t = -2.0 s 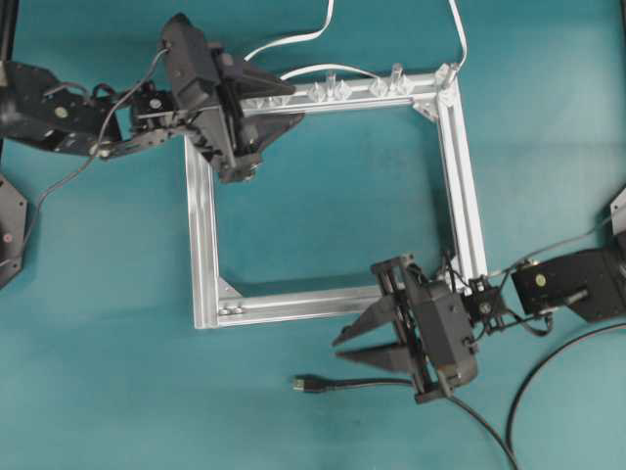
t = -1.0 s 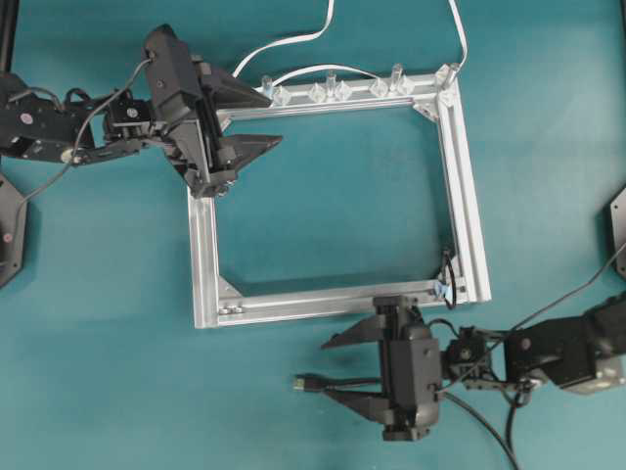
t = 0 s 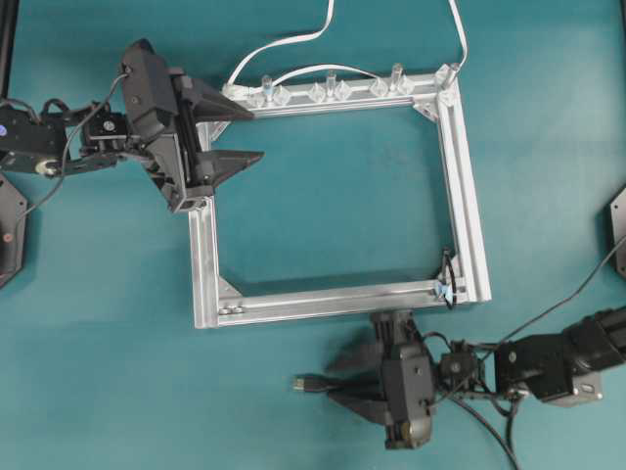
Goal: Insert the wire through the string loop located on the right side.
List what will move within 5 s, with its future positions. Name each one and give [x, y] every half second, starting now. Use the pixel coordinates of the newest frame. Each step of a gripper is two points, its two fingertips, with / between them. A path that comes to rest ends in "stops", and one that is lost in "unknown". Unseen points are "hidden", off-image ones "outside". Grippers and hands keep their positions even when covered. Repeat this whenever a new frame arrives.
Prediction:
black USB cable: [464, 404] [466, 404] [474, 392] [479, 379] [486, 375] [498, 371] [511, 366] [527, 362] [542, 357] [556, 352] [561, 348]
robot's left gripper: [248, 110]/[262, 163] [247, 111]/[261, 164] [246, 113]/[260, 165] [245, 131]/[256, 184] [245, 134]/[256, 188] [245, 134]/[256, 188] [244, 136]/[255, 189] [247, 137]/[257, 190] [249, 129]/[261, 182] [251, 125]/[264, 178] [254, 114]/[268, 167]
robot's right gripper: [331, 398]/[329, 364] [334, 393]/[333, 384] [336, 386]/[335, 377] [331, 370]/[330, 360] [333, 367]/[331, 358] [339, 364]/[337, 355] [368, 352]/[367, 343] [414, 348]/[412, 339] [456, 334]/[454, 325] [493, 315]/[490, 306] [513, 297]/[511, 288]

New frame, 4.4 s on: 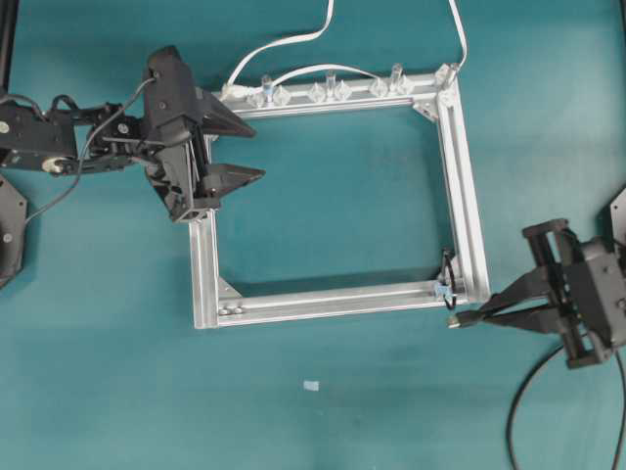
robot's left gripper: [250, 127]/[263, 179] [254, 114]/[268, 167] [254, 114]/[268, 166] [254, 114]/[268, 166] [254, 114]/[267, 166] [254, 114]/[267, 166] [255, 113]/[269, 165] [255, 112]/[269, 165] [258, 110]/[272, 163] [275, 121]/[288, 173] [318, 215]/[320, 270]
robot's right gripper: [488, 317]/[485, 308] [513, 298]/[510, 290] [511, 283]/[509, 275] [509, 281]/[507, 272] [509, 280]/[507, 272] [508, 280]/[507, 272] [509, 280]/[507, 272] [490, 284]/[489, 276] [460, 289]/[458, 281] [447, 283]/[446, 275] [446, 283]/[446, 275]

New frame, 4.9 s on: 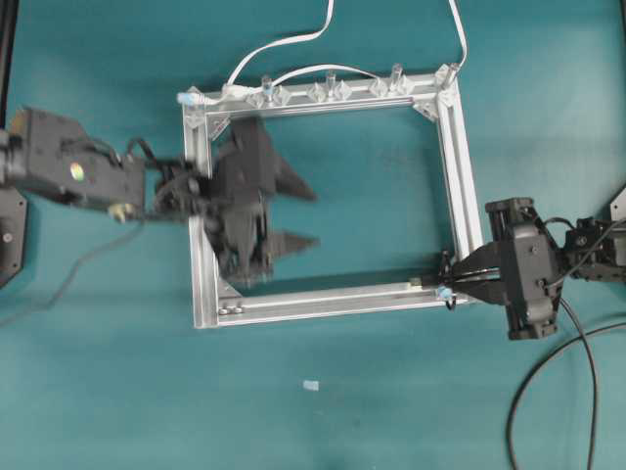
black USB cable: [554, 352] [554, 352] [554, 352] [554, 352] [554, 352] [554, 352] [556, 352] [556, 352] [556, 352] [548, 345] [527, 338]
robot's left gripper: [314, 192]/[317, 248] [334, 244]/[335, 300] [390, 253]/[393, 308] [424, 261]/[427, 315] [422, 278]/[423, 297] [422, 281]/[423, 300] [423, 285]/[424, 304] [423, 282]/[425, 299] [424, 282]/[425, 299] [401, 280]/[402, 297] [344, 272]/[345, 289]
robot's right gripper: [446, 283]/[446, 274] [446, 283]/[446, 274] [446, 283]/[446, 274] [446, 284]/[446, 275] [447, 284]/[446, 276] [449, 287]/[447, 279] [458, 296]/[456, 287] [456, 285]/[455, 277] [456, 287]/[454, 276] [459, 310]/[450, 249] [471, 306]/[462, 246]

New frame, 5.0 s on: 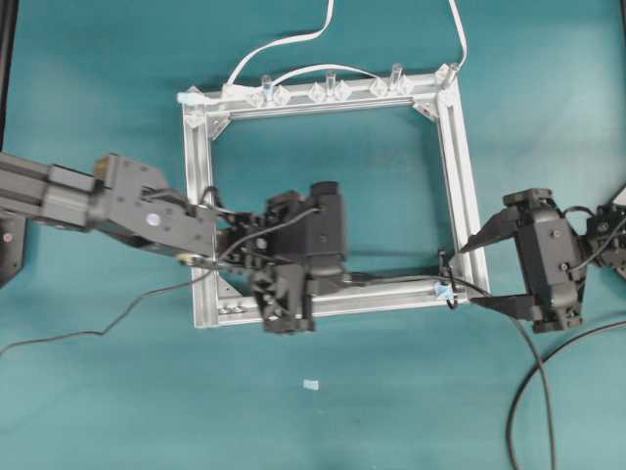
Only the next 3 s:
black USB cable: [526, 338] [499, 334] [472, 330] [464, 326] stops
robot's left gripper: [344, 272]/[344, 289] [246, 271]/[246, 288] [186, 278]/[185, 295] [164, 285]/[163, 302] [155, 292]/[154, 309] [161, 274]/[160, 333] [164, 274]/[162, 331]

